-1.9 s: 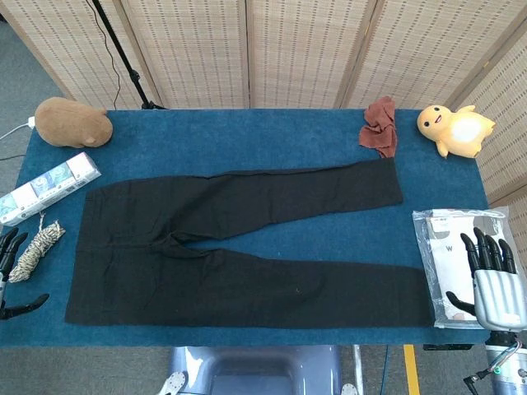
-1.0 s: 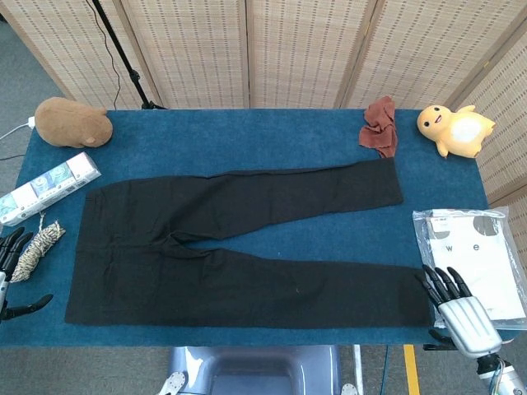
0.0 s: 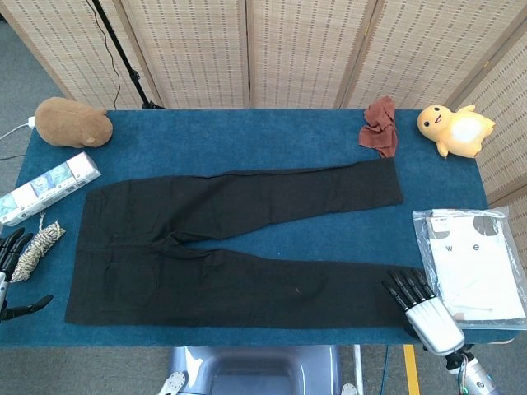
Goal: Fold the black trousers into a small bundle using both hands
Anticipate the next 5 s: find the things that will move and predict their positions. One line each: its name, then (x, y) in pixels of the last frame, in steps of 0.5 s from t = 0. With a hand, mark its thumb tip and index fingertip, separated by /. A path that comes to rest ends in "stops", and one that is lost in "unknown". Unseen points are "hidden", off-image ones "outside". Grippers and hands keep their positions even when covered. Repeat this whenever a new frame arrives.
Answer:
left robot hand: (53, 296)/(33, 235) (53, 296)/(34, 235) (54, 297)/(34, 235) (54, 297)/(35, 235) (53, 297)/(35, 235) (53, 297)/(34, 235) (54, 297)/(35, 235) (61, 298)/(48, 237) (74, 313)/(75, 255) (91, 328)/(104, 276) (97, 333)/(112, 284)
right robot hand: (405, 328)/(383, 281) (402, 328)/(377, 286) (399, 326)/(374, 287) (397, 321)/(375, 284) (396, 318)/(375, 280) (396, 315)/(374, 277) (393, 314)/(371, 279) (389, 313)/(376, 290) stops

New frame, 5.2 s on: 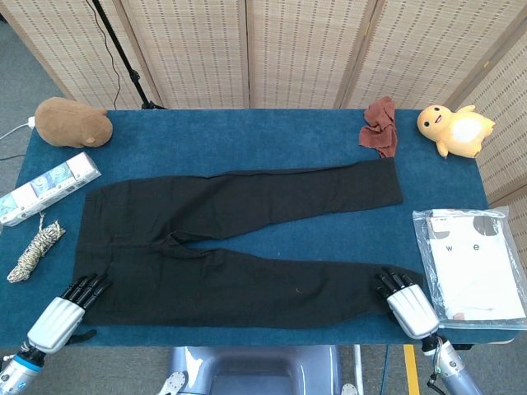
black trousers: (225, 251) (225, 251) (225, 251) (226, 250) (227, 247) (229, 240) (230, 225) (231, 215) (231, 210) (231, 207) (231, 205)
left robot hand: (95, 332)/(111, 283) (94, 326)/(108, 280) (92, 316)/(104, 278) (91, 309)/(100, 283) (90, 296)/(95, 279) (89, 270)/(92, 254) (91, 245)/(93, 226) (94, 224)/(94, 206) (102, 210)/(102, 194) (99, 204)/(99, 187) (98, 198)/(96, 182)
right robot hand: (390, 310)/(377, 288) (391, 309)/(378, 287) (391, 309)/(378, 287) (392, 309)/(379, 287) (389, 300)/(377, 278) (382, 276)/(372, 256) (368, 236)/(361, 217) (362, 207)/(357, 190) (363, 189)/(360, 173) (363, 181)/(362, 164) (363, 179)/(362, 162)

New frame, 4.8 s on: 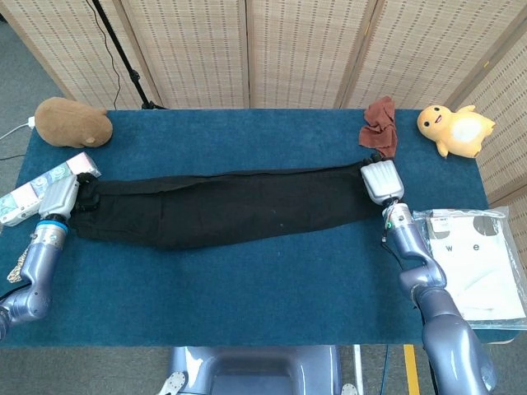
left robot hand: (97, 198)/(95, 182) (99, 197)/(96, 181) (97, 197)/(95, 181) (95, 193)/(93, 178) (105, 191)/(104, 169) (109, 187)/(97, 149) (109, 190)/(94, 142) (105, 223)/(94, 170) (105, 238)/(97, 183) (110, 230)/(101, 178) (114, 232)/(105, 183)
right robot hand: (364, 181)/(362, 164) (361, 177)/(361, 159) (356, 183)/(357, 143) (380, 186)/(382, 136) (392, 194)/(386, 140) (398, 200)/(392, 144) (406, 211)/(401, 153) (422, 235)/(425, 179) (431, 257)/(441, 202) (432, 267)/(444, 211) (432, 267)/(446, 211)

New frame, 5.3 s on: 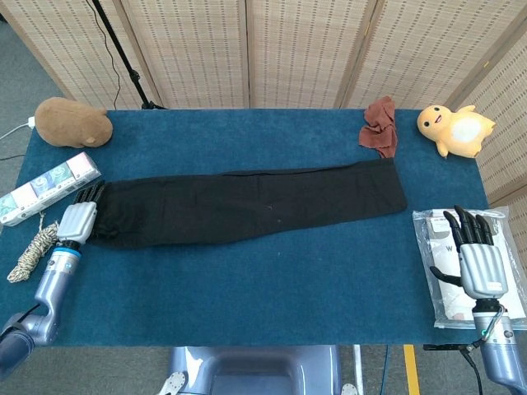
black trousers: (232, 204) (232, 204) (232, 204) (232, 204) (232, 204) (234, 205) (232, 206) (223, 209) (209, 212) (201, 216) (193, 223)
left robot hand: (116, 233)/(106, 185) (102, 245)/(96, 196) (99, 250)/(93, 205) (104, 244)/(101, 201) (105, 242)/(103, 197) (102, 237)/(101, 208) (92, 232)/(93, 211) (73, 230)/(75, 212) (52, 231)/(55, 211) (37, 236)/(43, 216) (26, 238)/(33, 220)

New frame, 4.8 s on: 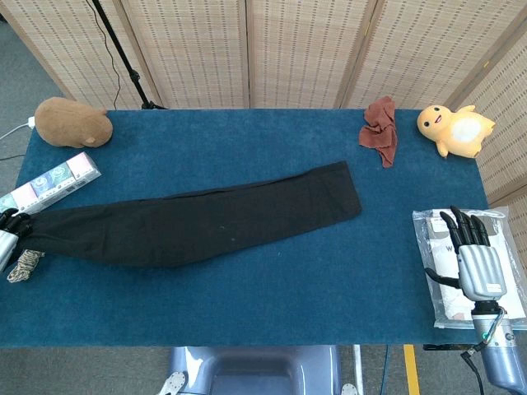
black trousers: (192, 221) (194, 224) (205, 220) (224, 213) (242, 210) (249, 211) (255, 211) (257, 215) stops
left robot hand: (22, 245)/(30, 225) (31, 228)/(38, 211) (75, 197)/(82, 182) (150, 174)/(157, 161) (226, 167)/(234, 156) (255, 170)/(264, 160) (290, 179)/(316, 141) (271, 185)/(298, 146) (214, 207)/(239, 170) (182, 228)/(200, 209) (171, 245)/(188, 228)
right robot hand: (426, 269)/(441, 212) (425, 270)/(438, 213) (425, 270)/(439, 213) (427, 269)/(443, 212) (429, 268)/(446, 211) (431, 267)/(450, 211) (436, 267)/(455, 210) (434, 268)/(451, 211) (427, 270)/(443, 213) stops

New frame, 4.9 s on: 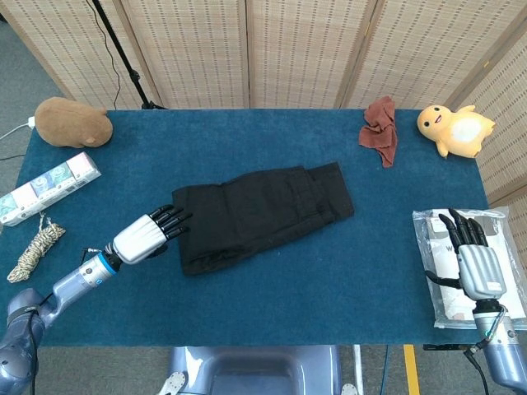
left robot hand: (171, 245)/(189, 228) (170, 246)/(184, 230) (185, 245)/(198, 228) (189, 245)/(202, 230) (194, 244)/(208, 226) (195, 242)/(205, 228) (192, 241)/(201, 228) (183, 238)/(201, 222) (182, 233)/(199, 217) (187, 230)/(205, 211) (190, 230)/(200, 216)

